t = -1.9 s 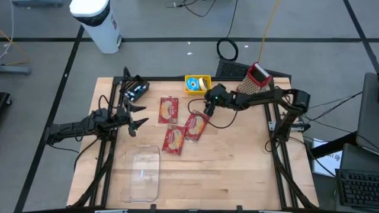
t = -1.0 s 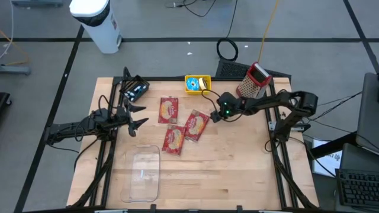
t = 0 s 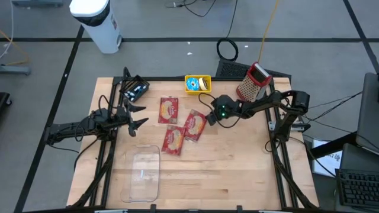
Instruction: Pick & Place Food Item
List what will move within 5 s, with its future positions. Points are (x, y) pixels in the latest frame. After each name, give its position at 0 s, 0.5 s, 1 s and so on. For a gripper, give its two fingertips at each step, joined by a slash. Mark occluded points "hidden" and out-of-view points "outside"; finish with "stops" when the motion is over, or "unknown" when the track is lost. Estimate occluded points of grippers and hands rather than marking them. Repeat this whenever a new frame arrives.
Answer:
red snack packet: (194, 125) (195, 129) (196, 132) (197, 135) (200, 138) (205, 140) (207, 136) (207, 139) (207, 141) (201, 140) (186, 137)
robot's left gripper: (146, 108)/(149, 118) (146, 108)/(149, 118) (146, 108)/(148, 118) (143, 104)/(144, 111) (144, 104)/(145, 111) (157, 110)/(157, 119) (186, 119)/(184, 130) (204, 130)/(200, 142) (204, 129)/(202, 137) (203, 133)/(203, 133) (185, 127)/(185, 127)
robot's right gripper: (206, 117)/(206, 117) (200, 113)/(200, 113) (203, 126)/(203, 126) (203, 133)/(203, 133) (206, 134)/(206, 134) (215, 136)/(215, 136) (216, 138)/(216, 138) stops

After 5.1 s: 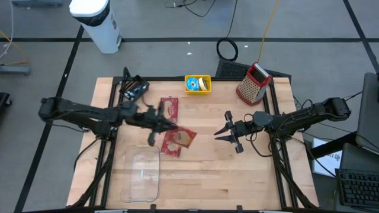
red snack packet: (184, 137) (149, 159) (142, 169) (138, 165) (139, 165) (140, 167) stops
robot's left gripper: (179, 126)/(179, 126) (147, 145)/(147, 145) (143, 160)/(143, 160) (139, 149)/(139, 149) (143, 150)/(144, 152) (145, 147)/(145, 152) (149, 124)/(149, 134) (157, 124)/(157, 135) (163, 110)/(166, 119) (166, 114)/(167, 123) (164, 117)/(165, 125)
robot's right gripper: (215, 138)/(214, 135) (214, 134)/(213, 131) (214, 134)/(213, 131) (214, 134)/(213, 131) (214, 135)/(213, 131) (214, 135)/(213, 131) (214, 134)/(213, 131) (207, 126)/(207, 122) stops

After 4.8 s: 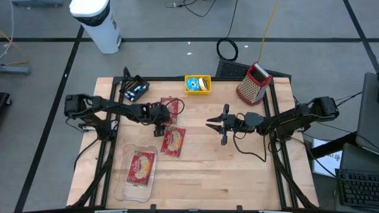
red snack packet: (141, 169) (141, 169) (141, 169) (141, 169) (141, 169) (141, 169) (142, 168) (145, 167) (147, 166) stops
red snack packet: (169, 111) (164, 110) (160, 110) (149, 126) (138, 145) (136, 159) (140, 167) (144, 166) (144, 163) stops
clear plastic container: (136, 173) (136, 173) (136, 173) (136, 173) (136, 173) (136, 173) (138, 173) (142, 171) (144, 170) stops
robot's left gripper: (165, 116)/(166, 125) (165, 119)/(165, 123) (157, 114)/(157, 114) (145, 112)/(145, 112) (133, 143)/(133, 143) (129, 157)/(129, 157) (134, 165)/(134, 165) (139, 168)/(139, 168) (136, 162)/(136, 162) (141, 159)/(142, 159) (141, 155)/(142, 160)

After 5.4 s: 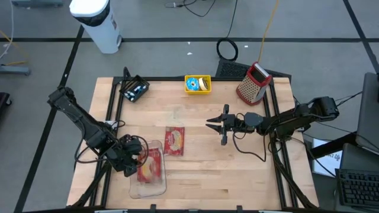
red snack packet: (174, 141) (174, 141) (174, 141) (174, 141) (174, 141) (173, 140) (175, 138) (176, 134) (156, 135) (152, 144) (149, 153)
robot's left gripper: (140, 154)/(142, 163) (153, 152)/(152, 163) (161, 129)/(162, 139) (173, 137)/(174, 146) (174, 140)/(174, 148) (174, 142)/(174, 146) (176, 142)/(176, 142) (174, 134)/(174, 134) (155, 134)/(155, 134) (138, 149)/(138, 149) (135, 160)/(135, 160)

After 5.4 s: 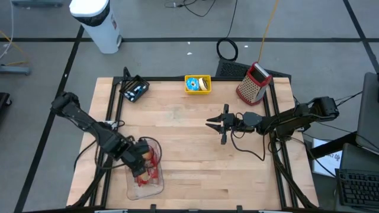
robot's left gripper: (141, 159)/(141, 159) (147, 165)/(147, 166) (152, 158)/(151, 163) (134, 119)/(132, 127) (137, 115)/(137, 121) (141, 117)/(141, 123) (147, 120)/(147, 126) (149, 119)/(148, 124) (149, 117)/(148, 122) stops
robot's right gripper: (206, 123)/(206, 120) (206, 123)/(206, 120) (206, 123)/(206, 120) (206, 123)/(206, 120) (208, 122)/(208, 119) (219, 120)/(220, 118) (228, 120)/(228, 119) (229, 120)/(229, 120) (233, 119)/(233, 119) (234, 124)/(234, 124) (234, 124)/(234, 124)

